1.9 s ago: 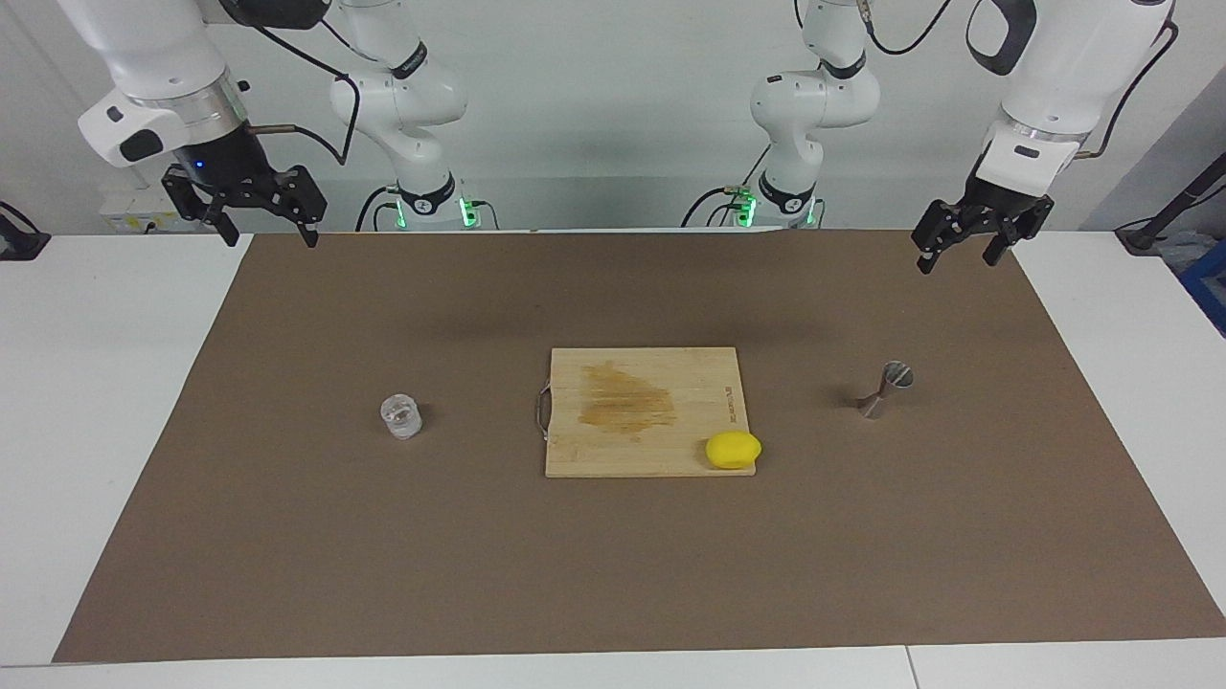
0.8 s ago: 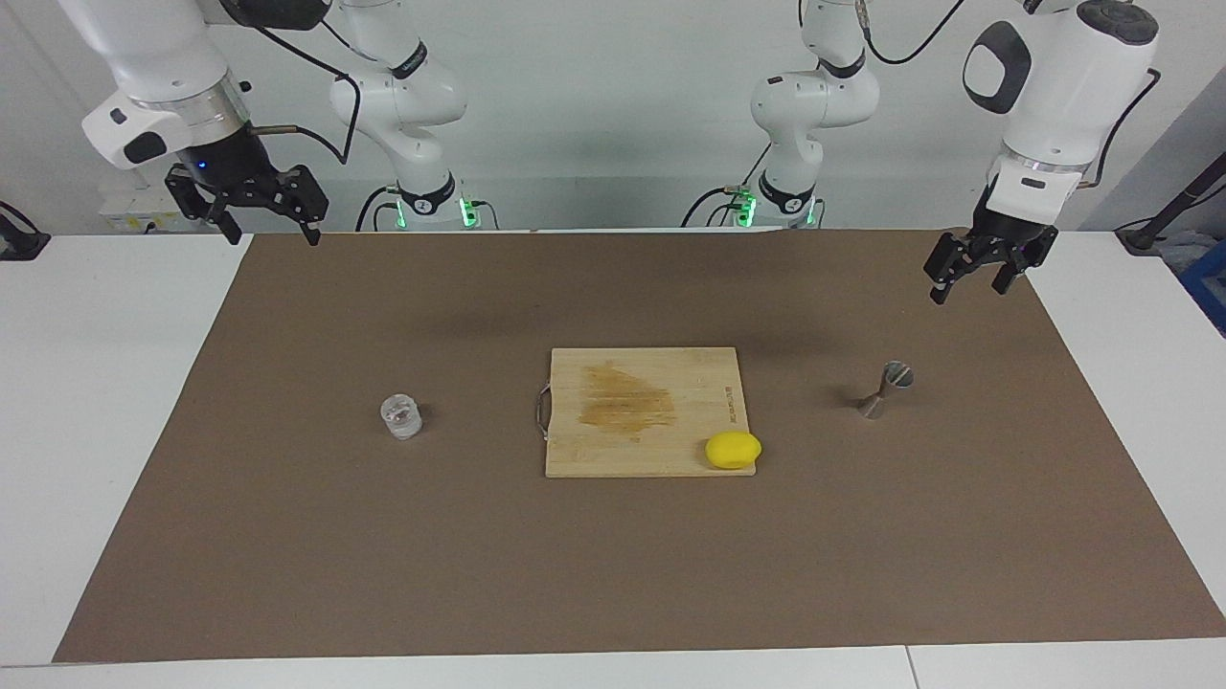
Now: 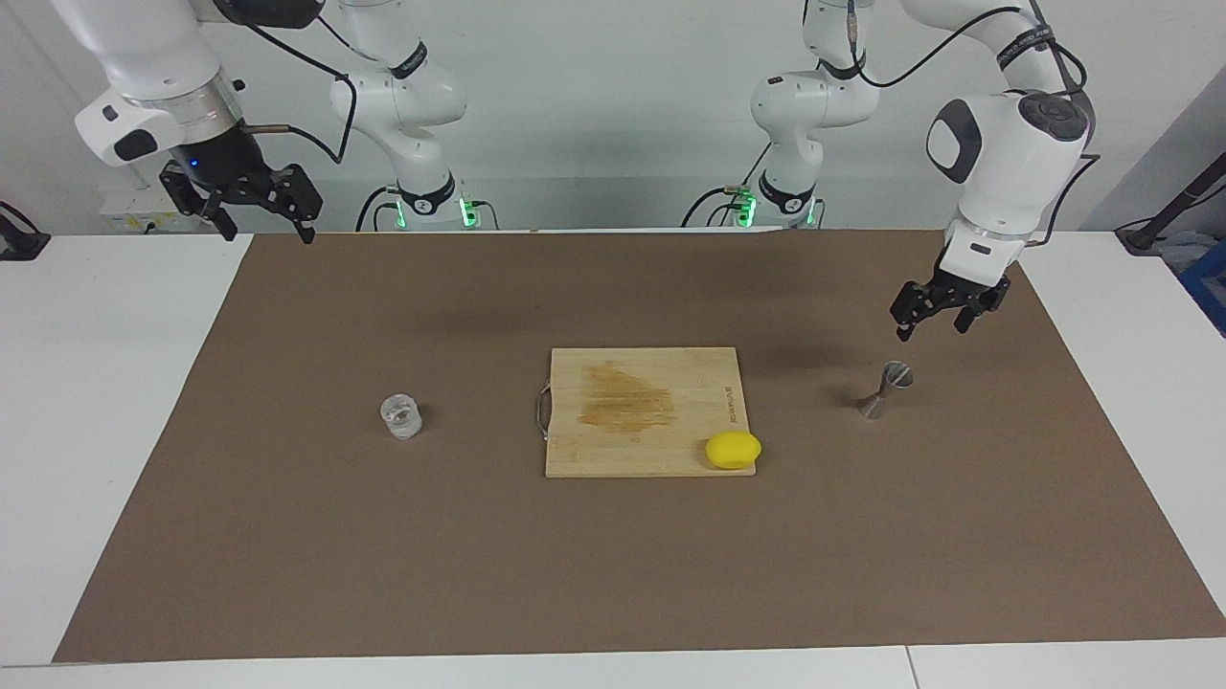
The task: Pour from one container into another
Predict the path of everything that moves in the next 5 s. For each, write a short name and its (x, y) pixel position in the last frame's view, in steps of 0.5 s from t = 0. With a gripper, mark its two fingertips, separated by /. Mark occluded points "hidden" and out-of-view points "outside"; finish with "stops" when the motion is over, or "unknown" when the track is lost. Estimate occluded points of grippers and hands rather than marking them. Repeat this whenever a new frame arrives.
robot's left gripper: (905, 336)/(958, 328) (894, 321)/(946, 313) (893, 320)/(946, 313) (923, 311)/(977, 319) (940, 319)/(993, 351) (936, 334)/(981, 375) (934, 357)/(974, 399) (916, 355)/(951, 401) (901, 357)/(930, 403) (897, 360)/(927, 404) (890, 359)/(920, 403)
robot's right gripper: (235, 235)/(307, 238) (245, 247)/(306, 255) (276, 301)/(311, 314) (297, 312)/(315, 335) (329, 318)/(326, 355) (346, 327)/(331, 374) (350, 335)/(328, 385) (346, 322)/(323, 375) (354, 322)/(338, 376) (356, 358)/(339, 411) (375, 381)/(358, 432)

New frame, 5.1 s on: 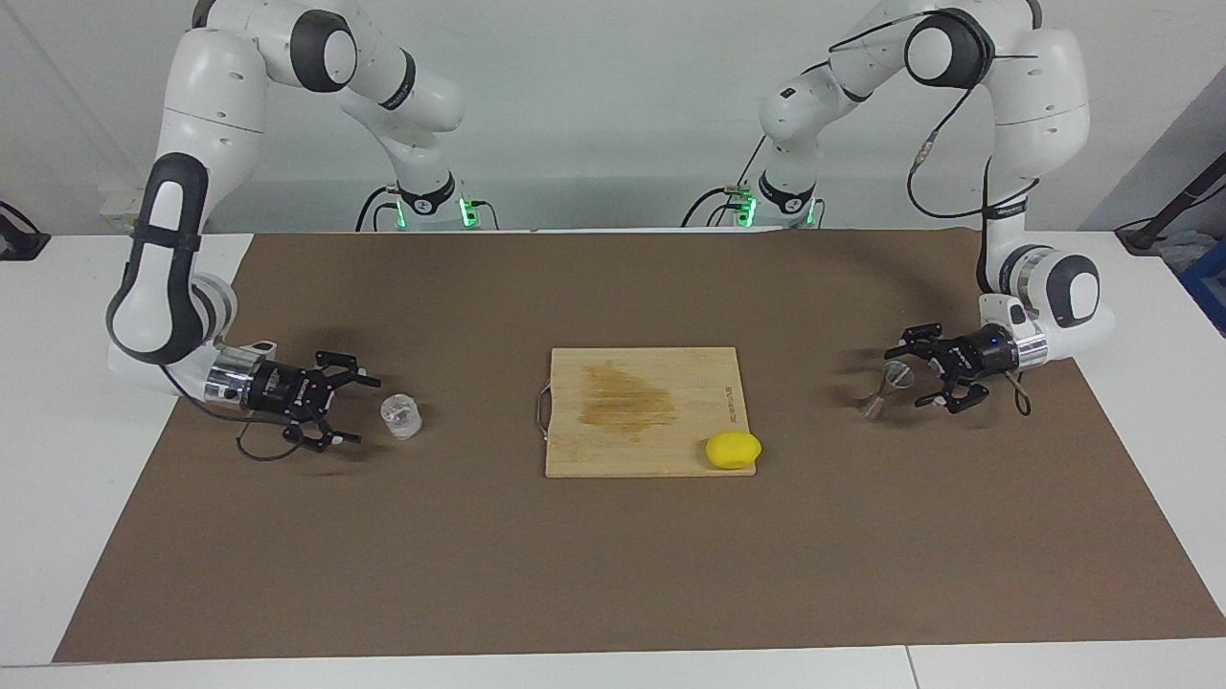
metal jigger: (887, 389) (887, 389) (887, 389) (887, 389) (885, 389) (884, 388) (841, 381) (801, 371) (746, 369) (685, 372) (633, 377)
robot's left gripper: (889, 358)/(919, 401) (882, 354)/(909, 398) (878, 354)/(905, 398) (879, 360)/(901, 394) (882, 367)/(896, 390) (882, 367)/(897, 391) (839, 357)/(850, 381) (803, 349)/(810, 374) (741, 343)/(748, 368) (676, 353)/(684, 379) (619, 357)/(628, 382)
robot's right gripper: (381, 388)/(363, 439) (396, 392)/(381, 442) (404, 393)/(389, 442) (409, 393)/(395, 441) (412, 400)/(400, 440) (413, 401)/(401, 441) stops

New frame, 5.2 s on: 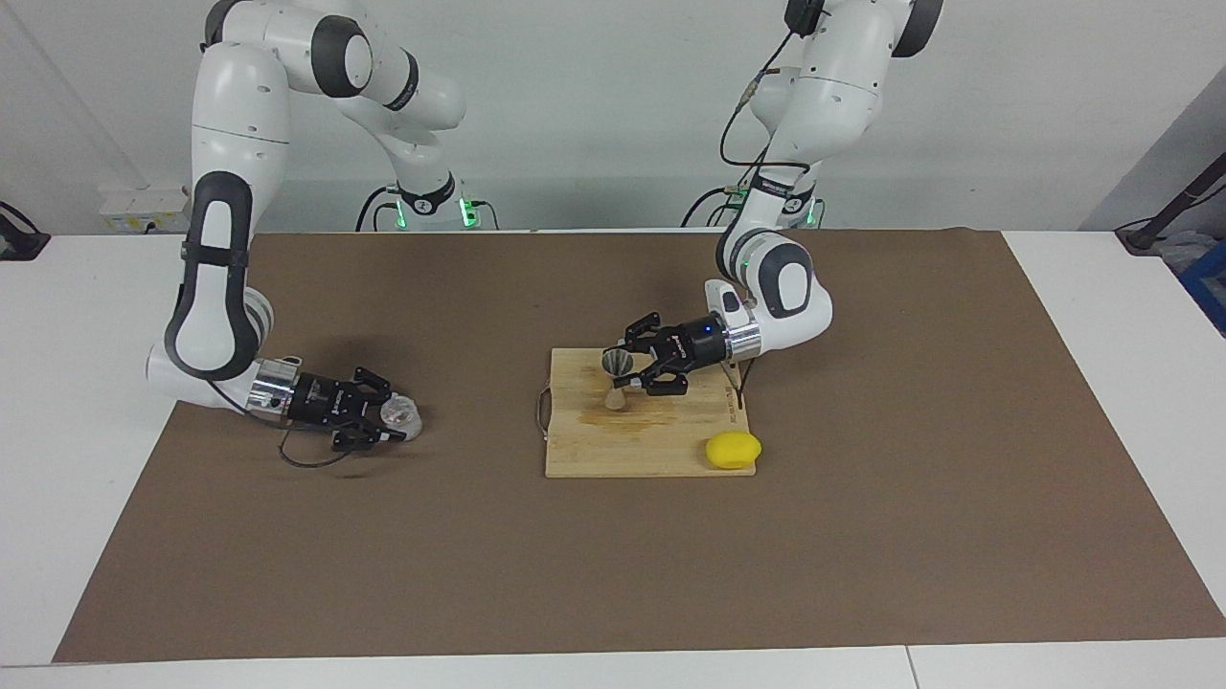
small clear glass: (400, 417) (401, 419) (413, 411) (435, 395) (480, 379) (524, 374) (543, 370) (553, 366) (564, 358) (570, 358) (577, 358)
robot's left gripper: (607, 359)/(617, 384) (595, 363)/(606, 386) (593, 366)/(604, 388) (594, 366)/(604, 389) (599, 357)/(619, 399) (613, 361)/(635, 403) (657, 359)/(679, 400) (727, 340)/(748, 379) (820, 310)/(836, 346) (926, 278)/(938, 315) (983, 268)/(992, 311)
robot's right gripper: (412, 410)/(406, 436) (412, 414)/(406, 440) (424, 403)/(417, 431) (447, 387)/(442, 416) (485, 373)/(482, 403) (533, 366)/(534, 395) (561, 368)/(562, 395) (557, 362)/(558, 389) (566, 353)/(569, 379) (569, 355)/(571, 381) (575, 358)/(577, 385)

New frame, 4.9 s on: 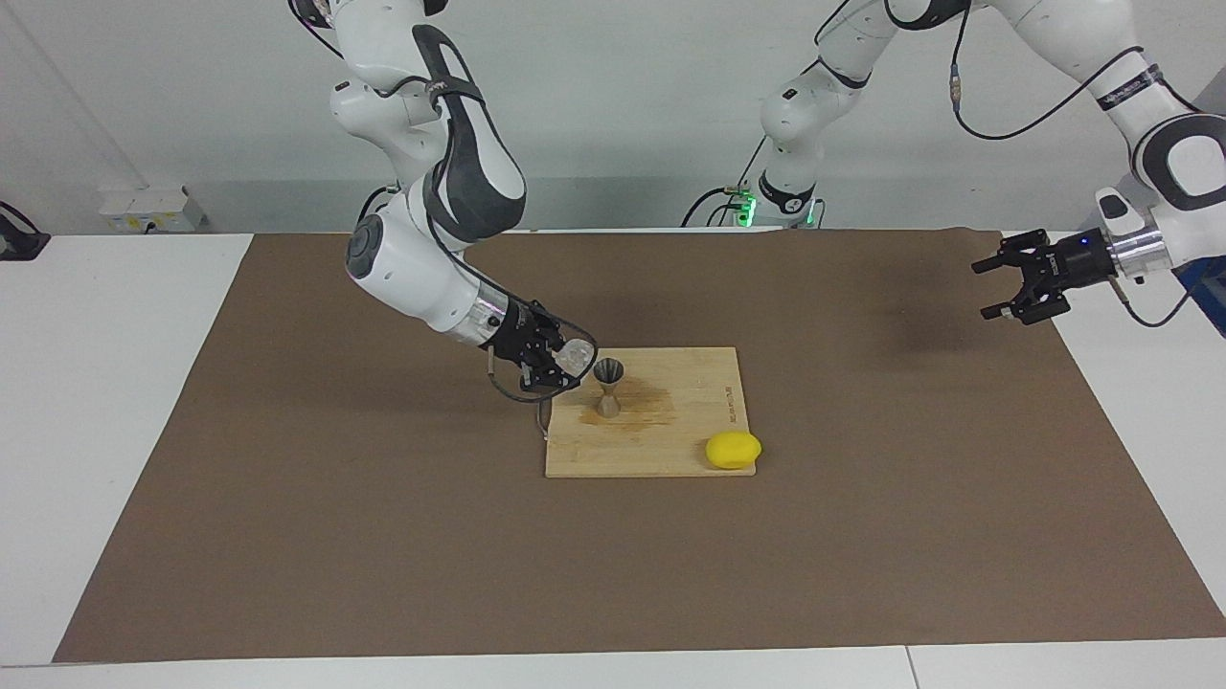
robot's left gripper: (975, 271)/(984, 313) (1004, 247)/(1016, 296) (953, 225)/(970, 279) (938, 194)/(982, 242) (935, 190)/(999, 220) (980, 211)/(1051, 225) (993, 227)/(1057, 226) (989, 257)/(1050, 253) (981, 274)/(1043, 269) (968, 275)/(1029, 269) (977, 273)/(1040, 264)

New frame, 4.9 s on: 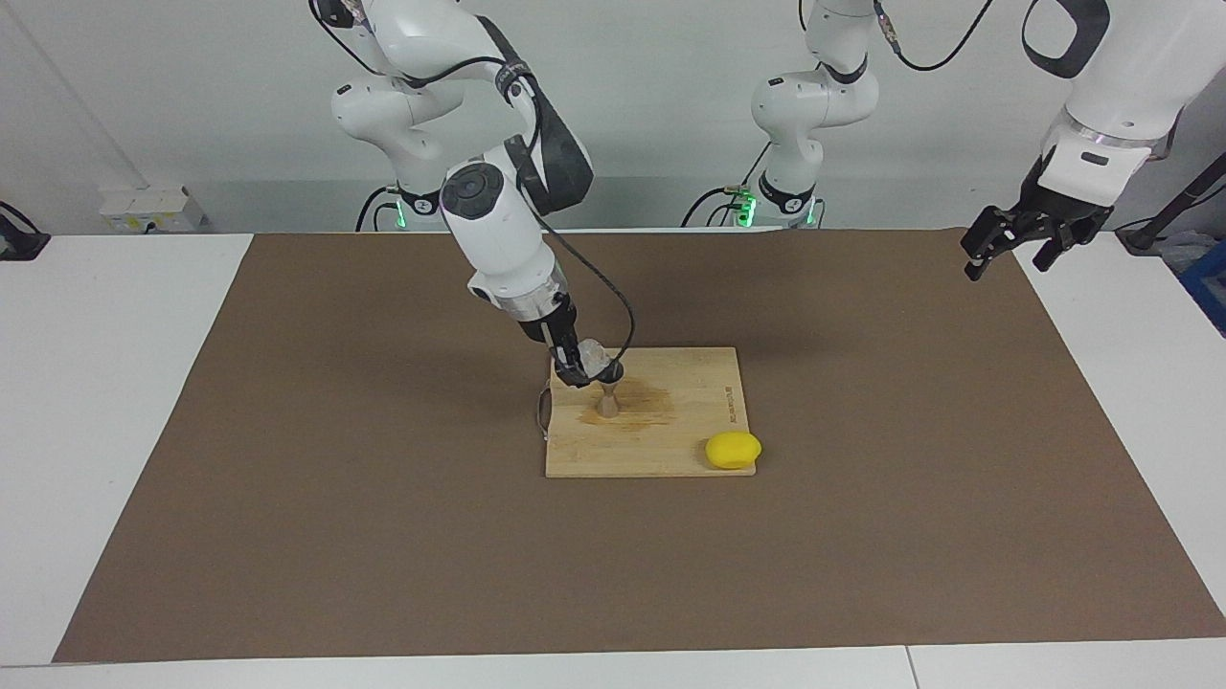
small clear glass: (592, 358) (594, 358) (593, 358) (591, 359) (585, 362) (564, 373) (515, 388) (453, 397) (431, 403) (415, 420) (418, 422)
robot's right gripper: (577, 359)/(583, 384) (577, 359)/(584, 383) (578, 359)/(584, 383) (577, 361)/(581, 385) (578, 362)/(580, 387) (566, 368)/(565, 396) (523, 384)/(516, 413) (458, 390)/(449, 419) (444, 398)/(437, 426) (425, 416)/(417, 442) (432, 417)/(424, 442)

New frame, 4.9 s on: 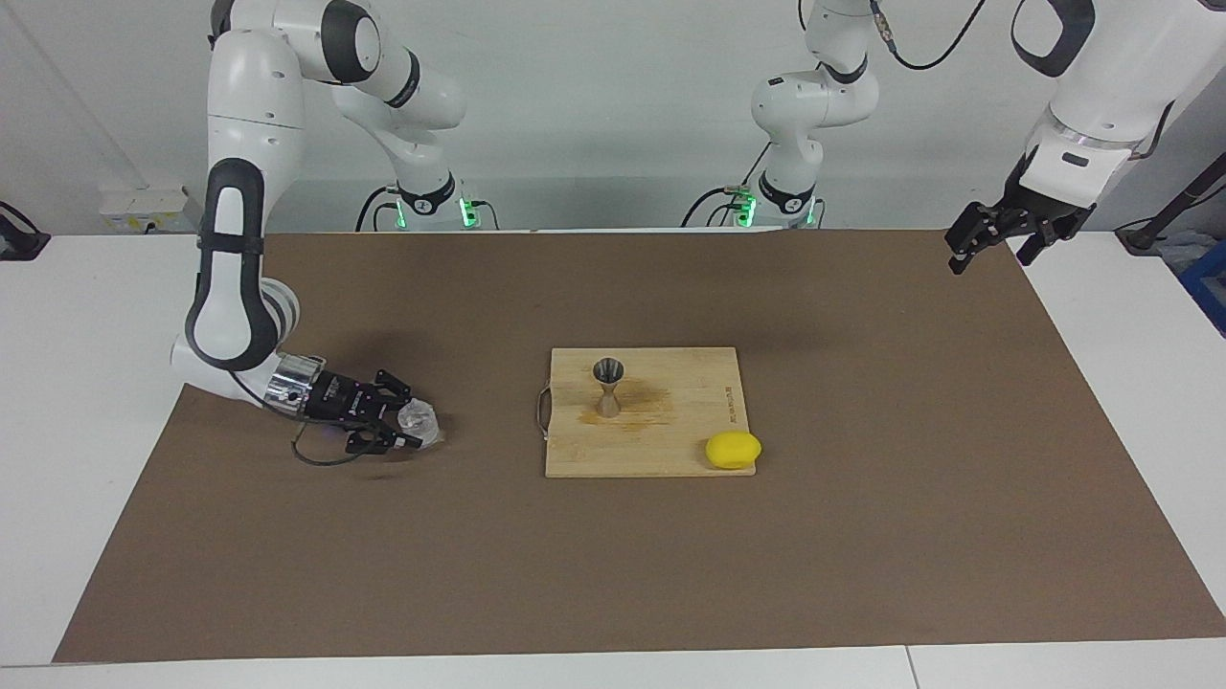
robot's right gripper: (431, 418)/(423, 443) (427, 409)/(418, 434) (424, 407)/(416, 431) (428, 403)/(422, 427) (428, 403)/(421, 427) (427, 399)/(418, 433) (424, 393)/(413, 437) (404, 373)/(395, 418) (354, 350)/(360, 390) (304, 357)/(344, 379) (267, 353)/(325, 362)

